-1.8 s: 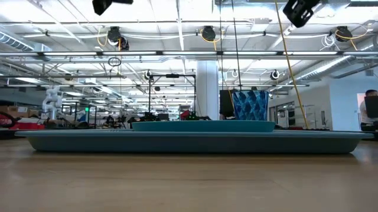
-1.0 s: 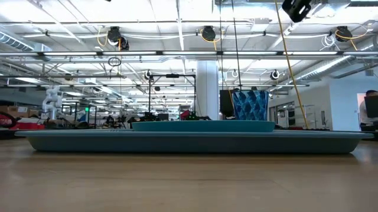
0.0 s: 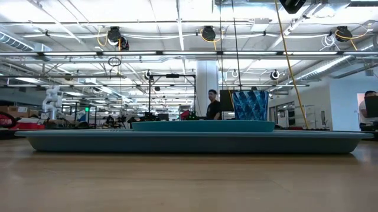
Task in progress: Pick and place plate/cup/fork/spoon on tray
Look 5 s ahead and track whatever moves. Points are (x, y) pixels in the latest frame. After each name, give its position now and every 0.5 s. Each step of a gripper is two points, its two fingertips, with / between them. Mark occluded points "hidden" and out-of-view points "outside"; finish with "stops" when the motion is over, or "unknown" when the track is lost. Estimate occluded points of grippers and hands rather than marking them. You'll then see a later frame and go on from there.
robot's left gripper: outside outside outside outside (112, 12)/(112, 11) (105, 38)/(105, 37) (104, 47)/(104, 47) (102, 48)/(102, 47) (98, 61)/(97, 61) (94, 54)/(94, 54) (93, 49)/(93, 49)
robot's right gripper: outside outside outside outside (291, 9)/(291, 9) (289, 35)/(289, 35) (281, 42)/(281, 42) (284, 37)/(284, 37) (287, 63)/(287, 63) (290, 54)/(290, 54) (293, 56)/(293, 56)

